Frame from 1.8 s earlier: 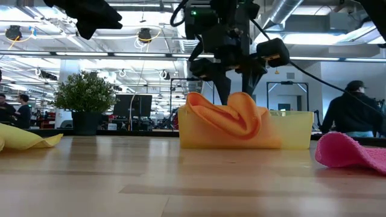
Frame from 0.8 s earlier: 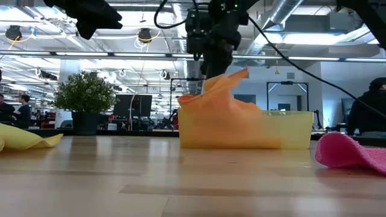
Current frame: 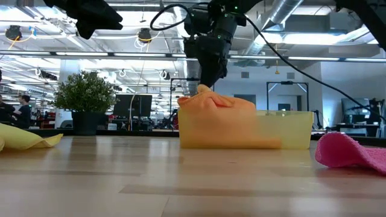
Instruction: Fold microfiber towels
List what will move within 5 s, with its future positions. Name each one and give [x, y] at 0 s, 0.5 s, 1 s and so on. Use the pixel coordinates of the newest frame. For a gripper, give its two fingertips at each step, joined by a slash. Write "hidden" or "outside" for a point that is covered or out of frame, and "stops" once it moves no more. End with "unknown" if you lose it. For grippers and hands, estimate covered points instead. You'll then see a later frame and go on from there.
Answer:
robot's right gripper: [201, 93]/[202, 94] [200, 93]/[203, 96] [204, 89]/[208, 92] [233, 82]/[231, 92] [230, 97]/[221, 101] [224, 101]/[214, 103] [222, 113]/[218, 109] [209, 102]/[209, 101] [187, 95]/[187, 95] [187, 97]/[187, 94] [181, 78]/[182, 76]

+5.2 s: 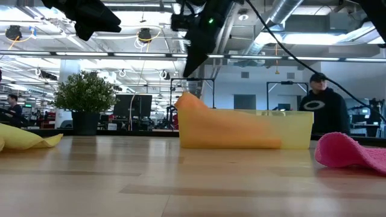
yellow microfiber towel: [17, 139] [17, 139] [17, 139] [18, 139] [23, 140] [55, 141] [63, 142] stops
robot's left gripper: [121, 29]/[121, 23] [99, 36]/[96, 29] [41, 63]/[35, 52] outside outside [98, 146]/[97, 146] [112, 99]/[111, 97] outside outside outside outside
robot's right gripper: [185, 76]/[186, 74] [228, 21]/[228, 34] outside/[250, 18] [263, 1]/[255, 20] [262, 1]/[255, 20] outside/[251, 18] outside/[247, 17] [207, 16]/[189, 28] [133, 63]/[124, 67] [95, 81]/[94, 81] [98, 86]/[97, 86]

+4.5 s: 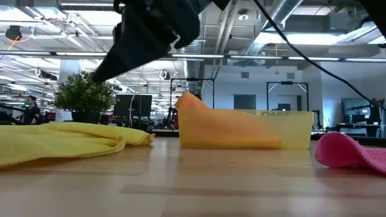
yellow microfiber towel: [63, 142] [63, 142] [62, 142] [62, 141] [61, 141] [60, 141] [59, 141] [59, 140] [58, 139] stops
robot's right gripper: [95, 81]/[94, 81] [98, 86]/[97, 86] [103, 90]/[102, 90] [113, 97]/[112, 97] [112, 95]/[111, 97] [114, 128]/[108, 123] [104, 135]/[99, 129] [104, 148]/[101, 144] [116, 151]/[116, 151] [116, 123]/[116, 123] [115, 122]/[115, 122]

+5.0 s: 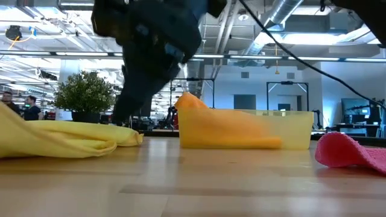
yellow microfiber towel: [56, 137] [53, 135] [51, 132] [48, 130] [55, 108] [63, 78] [84, 63] [93, 65] [96, 74] [94, 74] [90, 73]
robot's right gripper: [115, 122]/[115, 122] [106, 126]/[105, 124] [104, 157]/[103, 153] [105, 162]/[105, 159] [121, 94]/[121, 94] [137, 22]/[137, 22] outside outside outside outside outside

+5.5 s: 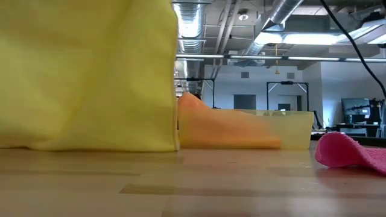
yellow microfiber towel: [86, 72] [86, 88] [86, 104] [86, 118] [85, 125] [81, 138] [81, 138] [81, 138] [82, 140] stops
robot's left gripper: outside outside outside outside outside outside outside outside [29, 112]/[13, 117] outside outside
robot's right gripper: outside outside [181, 68]/[181, 69] [168, 86]/[169, 86] [167, 86]/[168, 87] [163, 86]/[170, 90] [168, 79]/[174, 90] [168, 79]/[174, 90] [168, 79]/[174, 90] [174, 47]/[178, 64] outside/[166, 21]

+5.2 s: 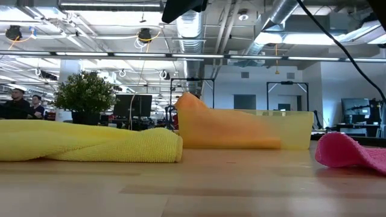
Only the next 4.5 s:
yellow microfiber towel: [83, 142] [81, 142] [81, 141] [85, 130] [97, 131] [110, 134] [118, 136] stops
robot's left gripper: outside outside outside [86, 95]/[86, 95] [152, 89]/[152, 89] [160, 85]/[156, 86] [153, 80]/[140, 80] [34, 75]/[14, 71] [57, 107]/[51, 107] [67, 122]/[64, 123]
robot's right gripper: outside/[167, 21] outside/[170, 22] outside/[189, 17] outside/[204, 3] outside stops

